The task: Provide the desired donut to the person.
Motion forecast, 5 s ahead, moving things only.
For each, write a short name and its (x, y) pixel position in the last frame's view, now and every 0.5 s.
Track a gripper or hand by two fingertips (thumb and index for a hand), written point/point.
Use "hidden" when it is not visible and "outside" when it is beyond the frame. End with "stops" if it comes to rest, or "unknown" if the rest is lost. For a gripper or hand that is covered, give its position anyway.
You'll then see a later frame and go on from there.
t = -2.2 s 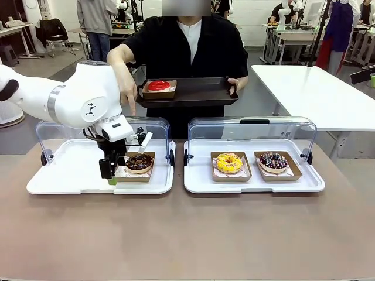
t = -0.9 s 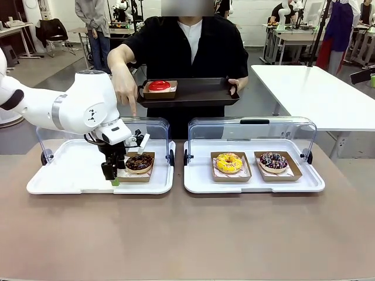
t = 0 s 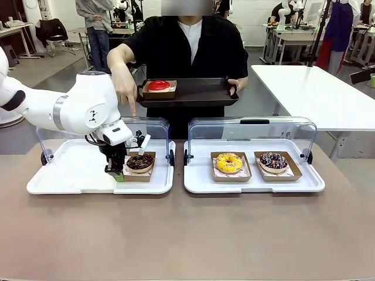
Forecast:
chocolate donut in cardboard box: (136, 166) (137, 166) (126, 163) (115, 140) (117, 92) (123, 90) (124, 90) (127, 86) (139, 69) (172, 75) (194, 78)
red donut in cardboard box: (159, 89) (160, 90) (159, 90) (159, 91) (157, 93) (148, 100) (143, 103) (141, 104) stops
black serving tray: (187, 92) (188, 93) (188, 93) (188, 94) (186, 96) (180, 103) (177, 107) stops
hand on the left: (136, 98)/(134, 115) (136, 98)/(134, 115) (130, 79)/(128, 92) (128, 73)/(124, 80) (137, 84)/(132, 91) (125, 85)/(122, 100) (119, 90)/(117, 105) (116, 94)/(115, 107) stops
hand on the right: (229, 80)/(231, 94) (229, 81)/(231, 94) (229, 81)/(232, 95) (229, 82)/(232, 96) (230, 84)/(233, 98) (231, 89)/(235, 106) (231, 93)/(235, 110) stops
robot's left gripper: (121, 181)/(121, 180) (121, 178)/(121, 178) (107, 170)/(107, 170) (95, 150)/(95, 150) (100, 94)/(100, 94) (109, 94)/(109, 94) (109, 94)/(109, 93) (109, 94)/(109, 93) (120, 78)/(120, 77) (154, 71)/(154, 71) (182, 82)/(182, 82)

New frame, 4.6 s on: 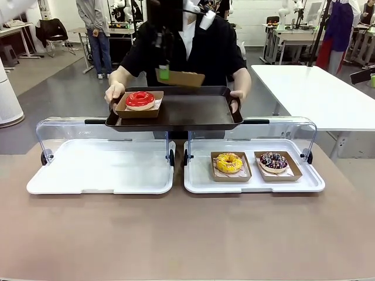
chocolate donut in cardboard box: (180, 78) (197, 78) (199, 90) (199, 99) (196, 104) (196, 102) (196, 101) (196, 101) (196, 102) (195, 100) (197, 97)
hand on the right: (231, 94)/(234, 111) (231, 93)/(234, 110) (232, 92)/(235, 110) (232, 92)/(235, 110) (232, 93)/(235, 111) (232, 91)/(235, 109) (231, 90)/(234, 108) (231, 90)/(234, 108) (233, 91)/(236, 108) (232, 90)/(235, 107) (231, 87)/(236, 103)
robot's left gripper: (163, 77)/(163, 77) (184, 81)/(184, 80) (187, 94)/(187, 94) (185, 105)/(185, 105) (181, 115)/(184, 107) (181, 114)/(185, 103) (180, 110)/(184, 99) (177, 107)/(181, 95) (125, 86)/(136, 76) (54, 99)/(69, 84) (52, 113)/(68, 97)

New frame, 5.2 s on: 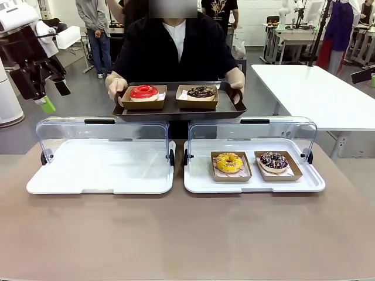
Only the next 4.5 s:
chocolate donut in cardboard box: (197, 96) (213, 85) (245, 79) (271, 75) (295, 82) (309, 90) (313, 93) stops
red donut in cardboard box: (144, 97) (168, 87) (221, 86) (266, 88) (305, 95) (323, 102) (326, 104) stops
black serving tray: (179, 101) (199, 90) (238, 85) (271, 83) (300, 90) (315, 98) (319, 100) stops
hand on the left: (120, 90)/(120, 102) (144, 84)/(145, 95) (206, 89)/(209, 94) (260, 93)/(261, 97) (302, 100)/(304, 105) (322, 107)/(325, 113) (327, 110)/(331, 117) stops
hand on the right: (231, 86)/(236, 102) (234, 77)/(244, 88) (246, 70)/(255, 74) (261, 63)/(265, 68) (279, 71)/(278, 76) (290, 80)/(286, 85) (294, 83)/(290, 88) (297, 84)/(292, 88) stops
robot's left gripper: (52, 112)/(67, 96) (52, 112)/(67, 96) (47, 112)/(64, 96) (1, 111)/(20, 89) outside outside outside outside outside outside

